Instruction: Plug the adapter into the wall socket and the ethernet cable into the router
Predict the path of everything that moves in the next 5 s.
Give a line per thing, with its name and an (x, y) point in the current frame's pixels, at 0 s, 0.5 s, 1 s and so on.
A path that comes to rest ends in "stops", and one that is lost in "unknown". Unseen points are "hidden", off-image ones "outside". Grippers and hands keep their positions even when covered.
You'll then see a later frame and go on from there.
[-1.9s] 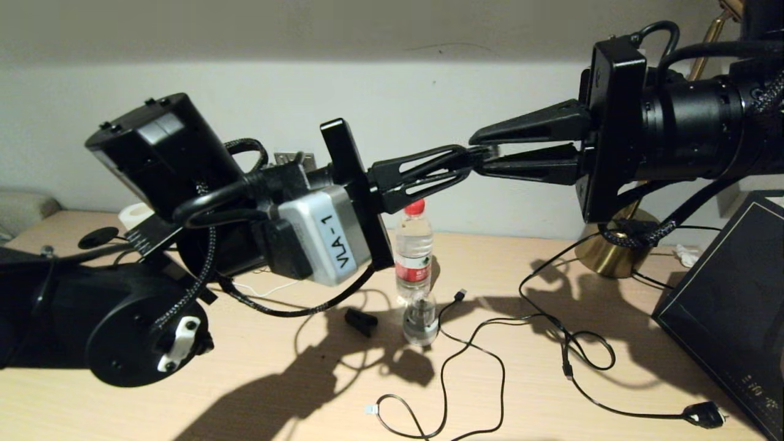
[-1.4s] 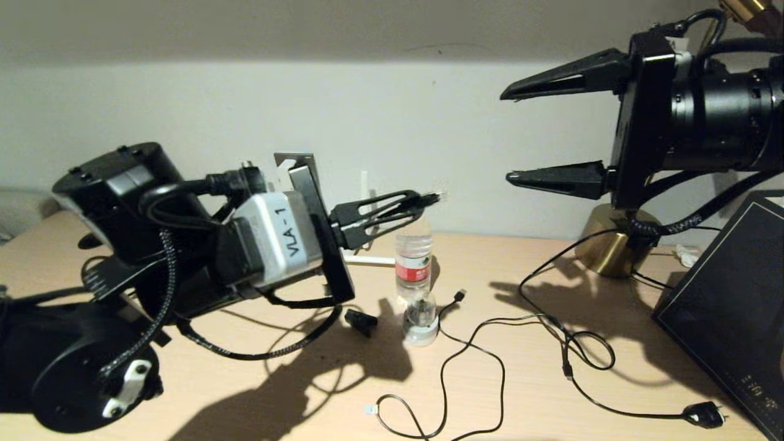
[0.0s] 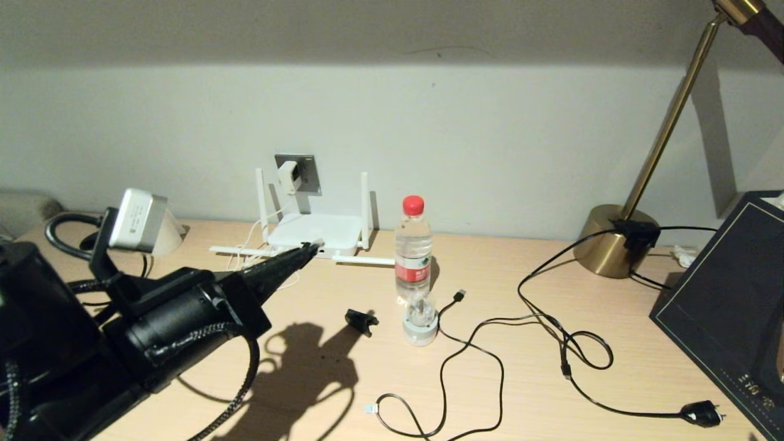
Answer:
white ethernet cable with clear plug: (316, 244) (308, 294) (295, 281) (291, 274) (288, 268) (284, 262) (281, 258) stops
robot's left gripper: (290, 253) (291, 301) (291, 284) (289, 276) (289, 273) (286, 263) (284, 264) (294, 262) (296, 262) stops

